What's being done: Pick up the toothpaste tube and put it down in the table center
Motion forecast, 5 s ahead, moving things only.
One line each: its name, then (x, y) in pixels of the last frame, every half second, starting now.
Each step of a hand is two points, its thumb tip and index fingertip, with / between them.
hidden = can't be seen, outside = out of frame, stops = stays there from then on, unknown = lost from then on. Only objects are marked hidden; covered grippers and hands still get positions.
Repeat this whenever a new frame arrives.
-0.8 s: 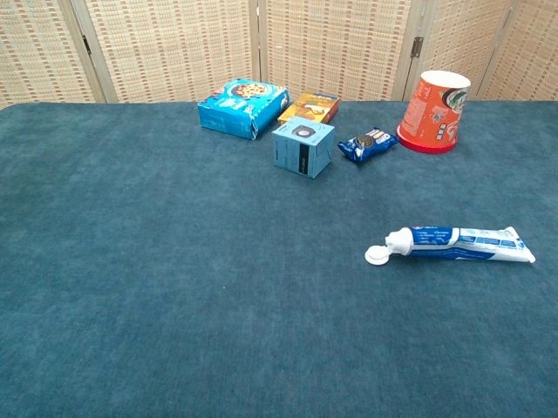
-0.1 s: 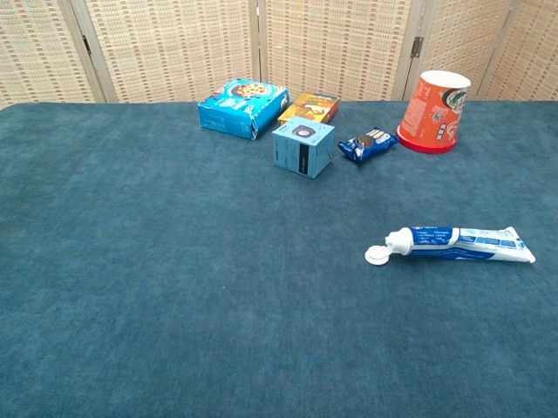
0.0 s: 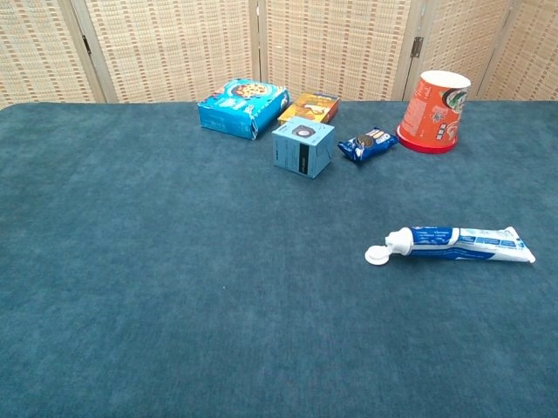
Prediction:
blue and white toothpaste tube: (457, 244) (457, 244) (457, 244) (455, 242) (422, 228) (320, 189) (243, 182) (220, 191) (216, 204) (212, 208) (190, 198)
left robot hand: outside outside outside outside outside (0, 174)/(27, 42) (50, 173)/(84, 36) (114, 167)/(149, 26) (134, 155)/(166, 14) (128, 134)/(137, 9) (81, 49)/(133, 3)
right robot hand: outside outside (461, 258)/(425, 211) (454, 255)/(433, 226) (422, 239)/(406, 209) (323, 203)/(314, 162) (244, 197)/(242, 153) (220, 204)/(219, 162) (218, 219)/(216, 175) (216, 224)/(213, 180) (196, 216)/(193, 171)

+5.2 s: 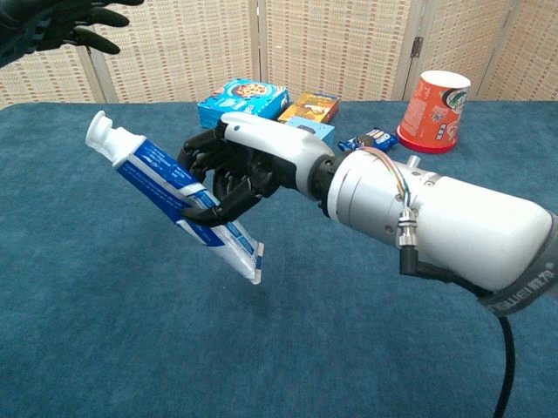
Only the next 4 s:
blue and white toothpaste tube: (177, 193) (139, 177) (136, 172) (135, 179) (174, 198) (252, 231) (277, 258) stops
left robot hand: (52, 0)/(143, 0) (115, 9)/(183, 25) (133, 29)/(194, 43) (142, 48)/(198, 60) (124, 46)/(177, 55) (88, 52)/(141, 56) (46, 72)/(92, 51) (6, 141)/(24, 33) outside
right robot hand: (184, 212)/(181, 166) (146, 199)/(145, 151) (142, 188)/(142, 146) (138, 193)/(138, 152) (176, 211)/(170, 170) (264, 238)/(241, 203) (340, 229)/(287, 160) (432, 144)/(387, 96) outside

